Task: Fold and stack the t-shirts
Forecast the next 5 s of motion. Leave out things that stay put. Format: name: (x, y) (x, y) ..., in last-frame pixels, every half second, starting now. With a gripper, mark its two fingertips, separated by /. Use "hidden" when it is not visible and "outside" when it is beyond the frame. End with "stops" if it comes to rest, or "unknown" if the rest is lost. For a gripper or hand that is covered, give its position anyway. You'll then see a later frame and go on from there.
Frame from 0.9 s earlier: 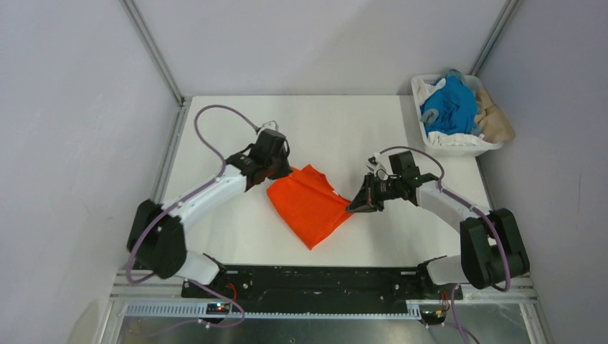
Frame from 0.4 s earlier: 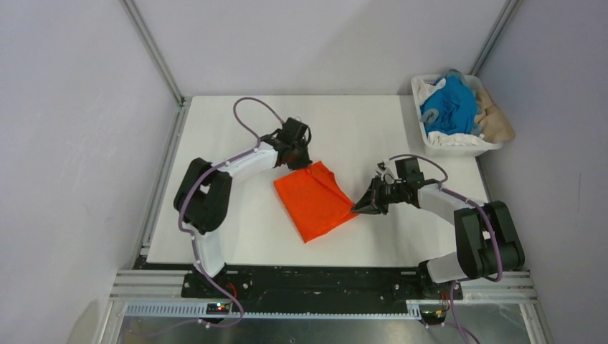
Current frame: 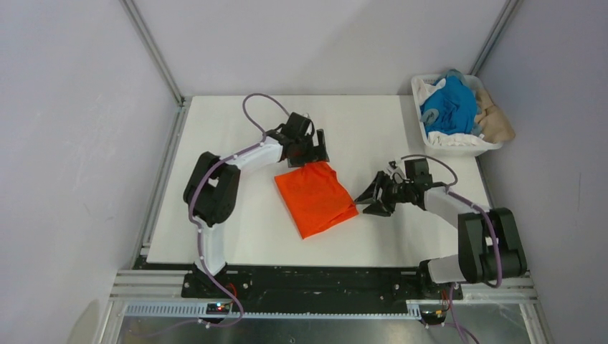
orange t-shirt: (316, 199) (316, 199) (317, 199) (319, 200) (321, 200) (321, 201) (322, 201) (322, 201) (323, 199) (294, 170) (248, 139)
robot's left gripper: (305, 164)/(328, 160) (313, 158)/(335, 154) (325, 170)/(345, 165) (311, 174)/(331, 168) (291, 174)/(313, 168) (299, 197)/(319, 195) (297, 217)/(315, 214) (282, 203)/(302, 200) (296, 198)/(296, 198) (265, 159)/(265, 159) (220, 125)/(220, 125)
robot's right gripper: (354, 201)/(363, 210) (332, 196)/(345, 199) (329, 200)/(345, 204) (336, 188)/(353, 193) (338, 172)/(359, 173) (325, 206)/(342, 207) (328, 219)/(341, 224) (342, 207)/(355, 209) (356, 202)/(371, 209) (360, 198)/(376, 205) (367, 193)/(384, 201)

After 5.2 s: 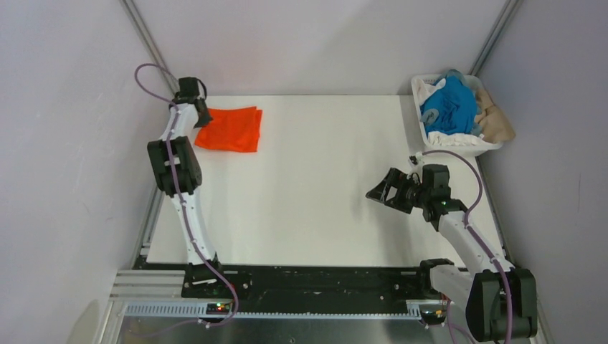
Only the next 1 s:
robot's left gripper: (204, 124)/(204, 124) (184, 129)/(205, 119) (223, 140)/(249, 131)

